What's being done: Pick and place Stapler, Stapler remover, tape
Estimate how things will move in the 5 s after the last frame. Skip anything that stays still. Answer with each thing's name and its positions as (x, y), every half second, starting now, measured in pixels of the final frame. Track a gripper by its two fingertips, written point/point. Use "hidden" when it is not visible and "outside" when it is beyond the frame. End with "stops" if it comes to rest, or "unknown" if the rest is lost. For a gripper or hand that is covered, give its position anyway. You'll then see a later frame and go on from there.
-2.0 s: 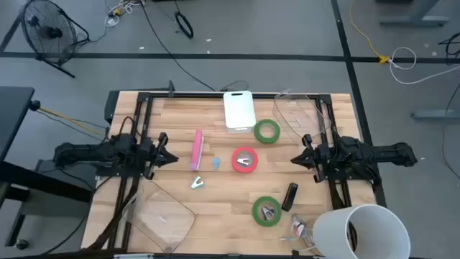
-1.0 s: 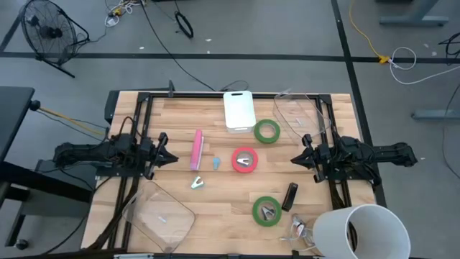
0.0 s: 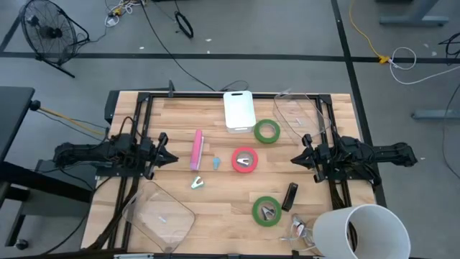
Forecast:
robot's left gripper: (179, 160)/(178, 161) (179, 160)/(178, 161) (179, 160)/(178, 161) (179, 160)/(178, 161) (179, 160)/(178, 161) (179, 159)/(178, 160) (174, 143)/(173, 144) (165, 136)/(164, 138) (177, 135)/(176, 137) (194, 138)/(194, 139) (199, 133)/(199, 135)

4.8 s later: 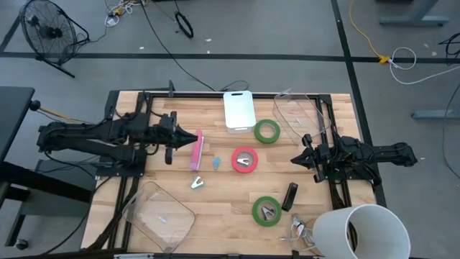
robot's left gripper: (199, 138)/(198, 139) (200, 130)/(200, 130) (204, 129)/(204, 130) (198, 129)/(202, 133) (196, 133)/(205, 140) (190, 134)/(200, 140) (190, 138)/(201, 144) (192, 143)/(203, 149) (194, 146)/(200, 149) (193, 148)/(198, 150) (198, 134)/(203, 138)

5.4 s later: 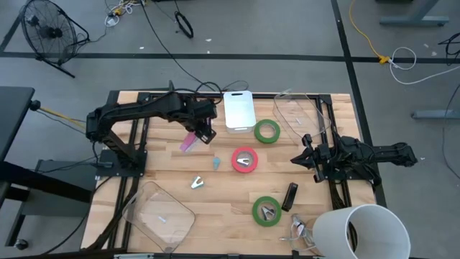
pink stapler: (196, 134) (191, 144) (177, 160) (164, 177) (152, 199) (159, 217) (157, 222) (149, 221) (152, 222) (154, 224) (156, 226)
robot's left gripper: (198, 127)/(203, 132) (195, 136)/(199, 142) (183, 154)/(184, 161) (170, 174)/(166, 181) (160, 194)/(154, 200) (166, 212)/(160, 218) (163, 219)/(156, 225) (158, 218)/(152, 224) (161, 220)/(155, 226) (159, 225)/(153, 231) (160, 227)/(153, 234)

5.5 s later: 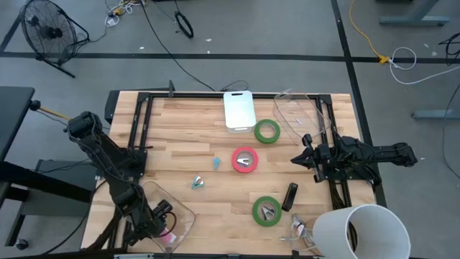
robot's left gripper: (161, 229)/(150, 239) (157, 224)/(146, 234) (164, 206)/(154, 215) (185, 173)/(180, 185) (198, 157)/(199, 169) (199, 153)/(202, 163) (197, 160)/(201, 170) (193, 161)/(200, 175) (194, 167)/(201, 181) (192, 173)/(199, 188) (191, 174)/(200, 188)

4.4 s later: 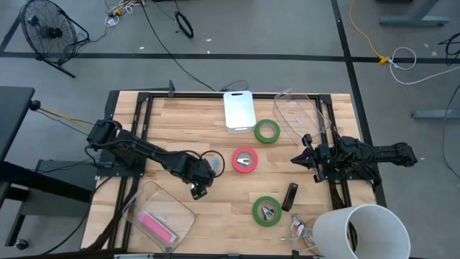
teal staple remover: (197, 183) (197, 183) (197, 183) (197, 183) (198, 183) (198, 183) (203, 181) (216, 163) (223, 134) (228, 115) (232, 105)
robot's left gripper: (192, 173)/(199, 187) (192, 174)/(200, 187) (194, 175)/(203, 190) (194, 176)/(202, 191) (195, 179)/(201, 188) (197, 181)/(199, 185) (202, 179)/(205, 183) (218, 159)/(220, 163) (228, 128)/(231, 132) (229, 105)/(231, 108) (233, 99)/(236, 102)

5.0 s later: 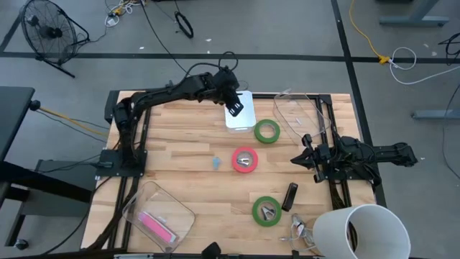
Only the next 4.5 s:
robot's left gripper: (233, 99)/(236, 102) (235, 100)/(238, 103) (235, 101)/(239, 105) (234, 100)/(241, 107) (234, 104)/(241, 112) (231, 107)/(239, 115) (231, 125)/(238, 135) (229, 149)/(236, 160) (224, 159)/(231, 172) (213, 155)/(221, 166)

